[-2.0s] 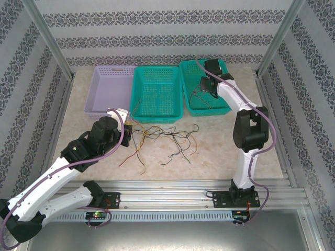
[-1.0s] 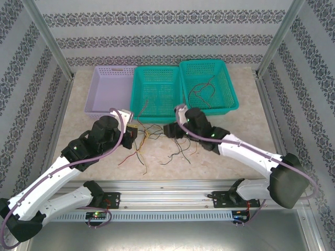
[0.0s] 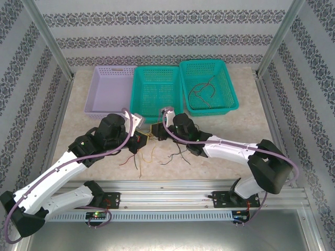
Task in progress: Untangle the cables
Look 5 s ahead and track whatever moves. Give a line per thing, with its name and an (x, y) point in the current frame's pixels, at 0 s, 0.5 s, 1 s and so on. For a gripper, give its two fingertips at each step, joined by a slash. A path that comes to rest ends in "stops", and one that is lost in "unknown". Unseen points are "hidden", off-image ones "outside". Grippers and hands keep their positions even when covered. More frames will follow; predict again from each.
red cable: (145, 139) (176, 121) (214, 123) (226, 125) (228, 120) (216, 118) (199, 121) (191, 121) (190, 120) (193, 121) (199, 125)
yellow cable: (147, 149) (155, 135) (159, 135) (139, 131) (133, 130) (137, 132) (142, 135) (145, 136) (147, 129) (150, 106) (149, 93)
yellow cable: (146, 143) (153, 128) (158, 125) (149, 122) (147, 123) (149, 126) (149, 129) (150, 128) (150, 120) (152, 101) (152, 92)
black cable: (163, 138) (182, 134) (190, 143) (200, 146) (203, 144) (198, 141) (192, 140) stops
black cable: (175, 141) (189, 141) (187, 157) (192, 157) (194, 155) stops
black cable: (178, 143) (184, 144) (184, 159) (187, 161) stops
orange cable: (177, 139) (186, 137) (201, 149) (191, 154) (186, 155) (186, 155) (185, 154) (184, 154) stops
robot's left gripper: (148, 137)/(148, 137) (136, 129)/(136, 129) (122, 124)/(122, 124) (103, 120)/(103, 120) (109, 121)/(109, 121) (123, 122)/(124, 122) (126, 121)/(126, 121) (132, 120)/(133, 120) (128, 108)/(129, 109) (133, 79)/(134, 79) (133, 71)/(133, 71)
robot's right gripper: (151, 126)/(152, 126) (192, 107)/(192, 107) (234, 115)/(234, 115) (252, 119)/(252, 119) (249, 111)/(249, 111) (219, 103)/(219, 103) (206, 108)/(206, 108) (190, 110)/(190, 110) (194, 108)/(194, 108) (202, 111)/(202, 111) (210, 116)/(210, 116)

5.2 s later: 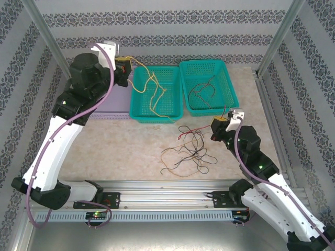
red cable: (202, 127) (201, 128) (200, 130) (200, 130) (200, 131) (201, 132) (201, 132) (202, 133) (202, 133) (201, 134) (200, 135)
yellow cable: (147, 88) (146, 110) (137, 135) (120, 156) (120, 156) (130, 156) (139, 156) (142, 133) (145, 96) (153, 90) (158, 97)
yellow cable: (151, 89) (150, 110) (146, 128) (138, 137) stops
robot's left gripper: (128, 60)/(129, 60) (135, 84)/(135, 85) (130, 101)/(139, 103) (129, 121)/(139, 122) (122, 147)/(133, 146) (127, 147)/(137, 146) (133, 144)/(133, 144) (133, 101)/(133, 101) (134, 70)/(134, 70) (147, 67)/(147, 67) (154, 85)/(154, 85)
robot's right gripper: (214, 118)/(214, 118) (212, 121)/(212, 121) (211, 122)/(211, 122) (211, 123)/(211, 123) (211, 123)/(211, 123) (212, 124)/(212, 124) (212, 125)/(212, 125) (213, 125)/(213, 125) (212, 126)/(212, 126) (213, 126)/(213, 126) (211, 129)/(211, 129)

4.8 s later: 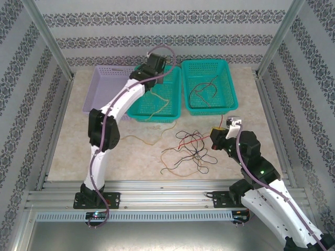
red cable: (200, 135) (200, 135) (199, 133) (192, 127) (187, 125) (179, 121) (172, 118) (170, 118) (152, 112) (129, 97) (135, 82)
black cable: (190, 140) (190, 140) (190, 140) (190, 141) (189, 143) (186, 143) (184, 142) (183, 140) (184, 134) (189, 129) (197, 128)
black cable: (194, 154) (194, 154) (194, 154) (194, 154) (194, 154) (193, 154) (191, 153) (191, 153) (190, 149) (189, 145) (189, 146)
black cable: (188, 160) (188, 160) (188, 160) (188, 160) (188, 160) (188, 160) (188, 160) (188, 160) (188, 157) (189, 153) (189, 152)
robot's left gripper: (152, 73)/(152, 73) (150, 86)/(157, 87) (146, 68)/(163, 66) (172, 124)/(185, 128) (181, 137)/(185, 139) (176, 128)/(176, 128) (170, 123)/(170, 123) (168, 121)/(168, 121) (154, 114)/(154, 114) (110, 101)/(110, 101) (100, 98)/(100, 98)
robot's right gripper: (211, 128)/(212, 128) (211, 129)/(211, 129) (209, 125)/(209, 125) (198, 118)/(198, 118) (193, 117)/(194, 117) (194, 125)/(200, 126) (185, 143)/(191, 143) (185, 141)/(189, 140) (189, 133)/(189, 133) (212, 133)/(212, 133) (217, 133)/(217, 133)

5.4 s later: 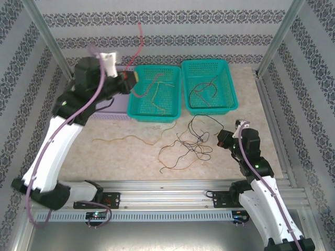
red cable: (139, 70) (172, 75) (203, 80) (206, 90) stops
black cable: (203, 128) (204, 131) (206, 134) (206, 136) (204, 135) (200, 132) (195, 129) (189, 126) (174, 116) (168, 112) (163, 110)
robot's left gripper: (135, 75)/(135, 75) (191, 58)/(191, 58) (198, 83)/(198, 83) (198, 89)/(205, 89) (195, 71)/(209, 72) (186, 93)/(199, 97) (181, 120)/(192, 125) (184, 121)/(187, 122) (172, 112)/(172, 112) (163, 104)/(163, 104) (161, 104)/(161, 104)
robot's right gripper: (220, 132)/(220, 132) (227, 127)/(227, 127) (227, 132)/(227, 132) (226, 132)/(226, 132) (224, 131)/(224, 131) (217, 123)/(217, 123) (212, 117)/(212, 117) (207, 118)/(207, 118) (205, 118)/(210, 120) (178, 144)/(186, 142) (174, 143)/(175, 143)

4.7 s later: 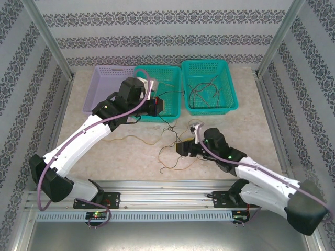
black cable: (168, 112) (160, 109) (110, 85) (101, 88) (104, 93) (110, 104) stops
black cable: (188, 147) (189, 147) (205, 141) (212, 120) (198, 108) (193, 92) (171, 85) (162, 89) (157, 95) (152, 100) (139, 99)
black cable: (190, 152) (190, 152) (190, 152) (189, 151) (189, 145) (195, 145) (190, 149) stops
robot's left gripper: (163, 104)/(163, 104) (155, 103)/(155, 103) (107, 81)/(107, 81) (96, 77)/(96, 77) (100, 81)/(100, 81) (105, 96)/(116, 91) (108, 91)/(123, 83) (151, 104)/(159, 105) (163, 108)/(171, 115) (167, 109)/(167, 109) (137, 85)/(137, 85)
robot's right gripper: (175, 145)/(183, 142) (177, 140)/(177, 140) (221, 124)/(221, 124) (231, 100)/(231, 100) (214, 71)/(214, 71) (195, 44)/(195, 44) (178, 42)/(178, 42) (162, 49)/(162, 49) (157, 54)/(157, 54) (156, 61)/(156, 61) (190, 77)/(194, 78)

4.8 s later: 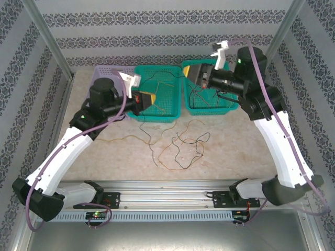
black cable: (153, 108) (113, 81) (115, 82) (111, 78) (108, 77) (110, 80) (112, 87) (113, 93) (114, 97) stops
robot's left gripper: (155, 97)/(155, 97) (114, 66)/(114, 66) (103, 57)/(103, 57) (101, 60)/(101, 60) (92, 48)/(92, 48) (96, 52)/(96, 52) (106, 68)/(106, 68) (114, 84)/(115, 84) (111, 86)/(120, 81) (107, 77)/(122, 68) (110, 83)/(127, 76)
robot's right gripper: (184, 71)/(186, 71) (195, 94)/(201, 94) (198, 121)/(204, 120) (201, 134)/(208, 133) (200, 136)/(206, 136) (195, 142)/(202, 140) (195, 146)/(205, 147) (196, 153)/(207, 155) stops

